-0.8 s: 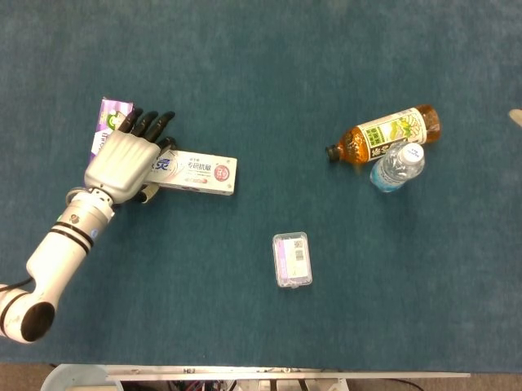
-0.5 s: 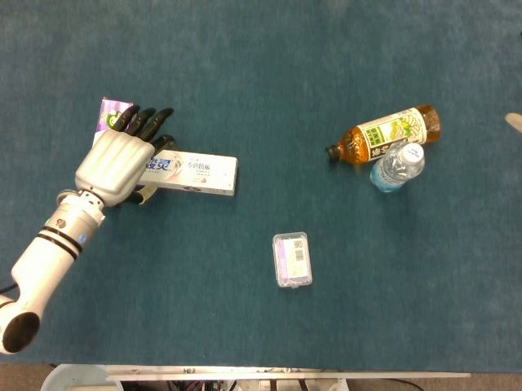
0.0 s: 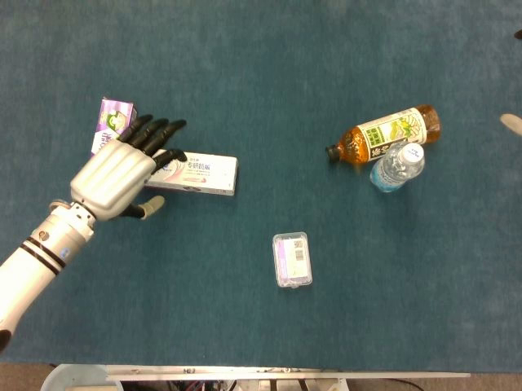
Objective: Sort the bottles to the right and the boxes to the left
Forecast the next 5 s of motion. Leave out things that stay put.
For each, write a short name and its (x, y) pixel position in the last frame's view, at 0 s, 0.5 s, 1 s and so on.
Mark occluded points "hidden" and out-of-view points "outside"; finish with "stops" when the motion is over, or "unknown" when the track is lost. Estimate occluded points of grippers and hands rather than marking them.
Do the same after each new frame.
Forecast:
small clear plastic box: (292, 260) (292, 260) (292, 260) (292, 260) (292, 260) (292, 260) (288, 256) (251, 238) (201, 224) (181, 218) (181, 218)
left robot hand: (162, 199) (185, 244) (217, 281) (250, 314) (271, 310) (274, 309) (267, 307) (233, 285) (200, 261) (179, 229) (102, 175)
right robot hand: (502, 118) (497, 116) (496, 115) (506, 113) (511, 111) (512, 111) (516, 111) (516, 111) (513, 111) (514, 116) hidden

